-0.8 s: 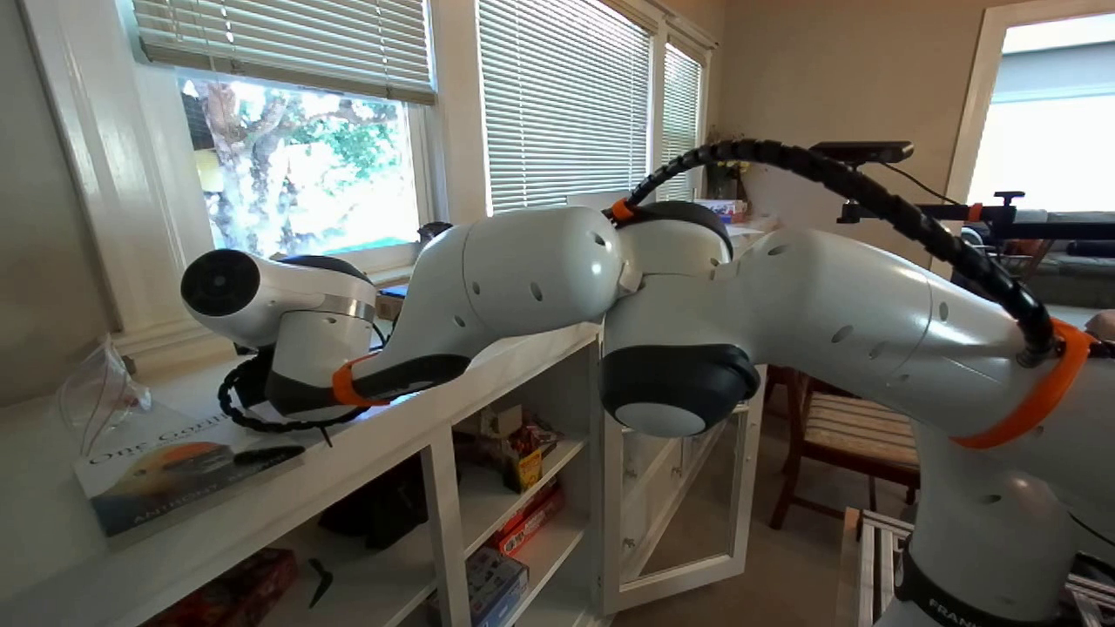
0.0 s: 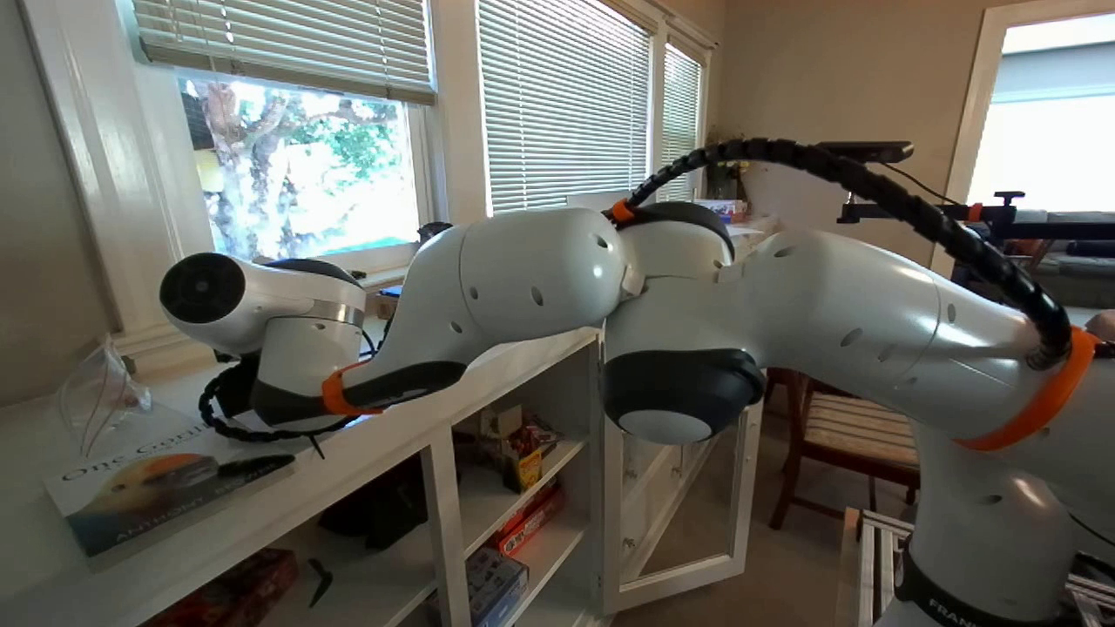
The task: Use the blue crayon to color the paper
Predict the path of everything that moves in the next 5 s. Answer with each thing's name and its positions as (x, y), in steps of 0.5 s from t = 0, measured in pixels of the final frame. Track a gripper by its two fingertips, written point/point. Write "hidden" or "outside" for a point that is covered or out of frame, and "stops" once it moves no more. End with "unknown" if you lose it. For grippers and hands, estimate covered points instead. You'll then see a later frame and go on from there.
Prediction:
picture book with gorilla cover: (153, 475) (142, 482) (141, 482) (140, 483) (124, 488) (108, 493) (91, 500) stops
gripper: (285, 344)/(274, 348) (277, 347)/(265, 351) (291, 345)/(279, 349) (310, 340)/(300, 344) (302, 343)/(291, 347) (293, 347)/(281, 350) (280, 352)/(268, 356) (278, 353)/(265, 357) (295, 351)/(265, 360) (317, 348)/(257, 359) (322, 331)/(260, 334)

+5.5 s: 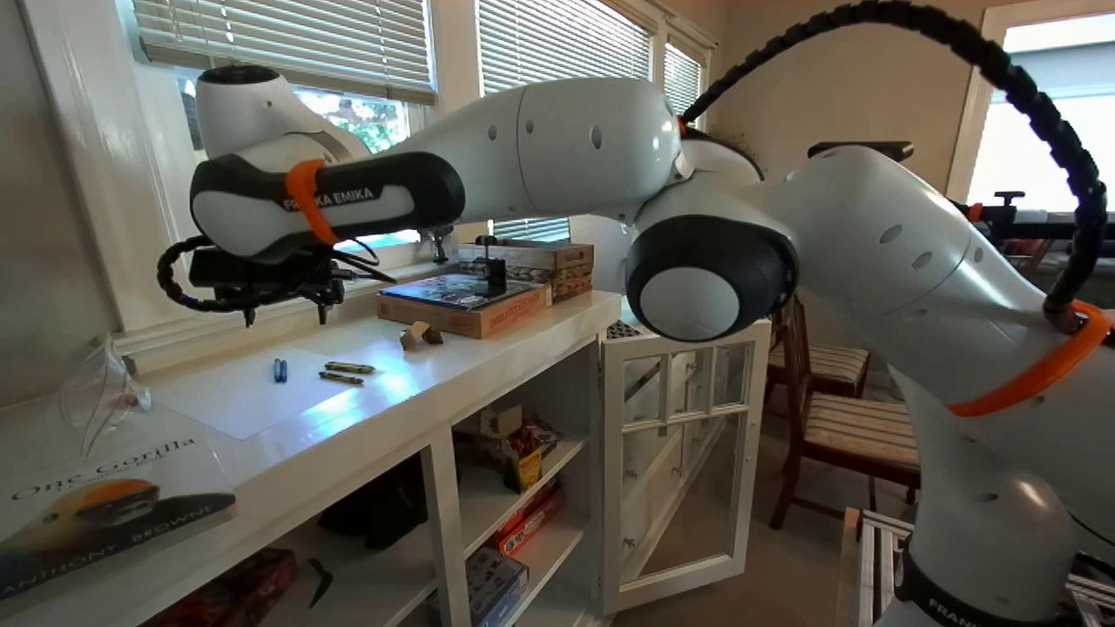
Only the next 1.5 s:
gripper: (323, 318)/(257, 318) (345, 307)/(278, 312) (342, 310)/(274, 318) (342, 313)/(273, 320)

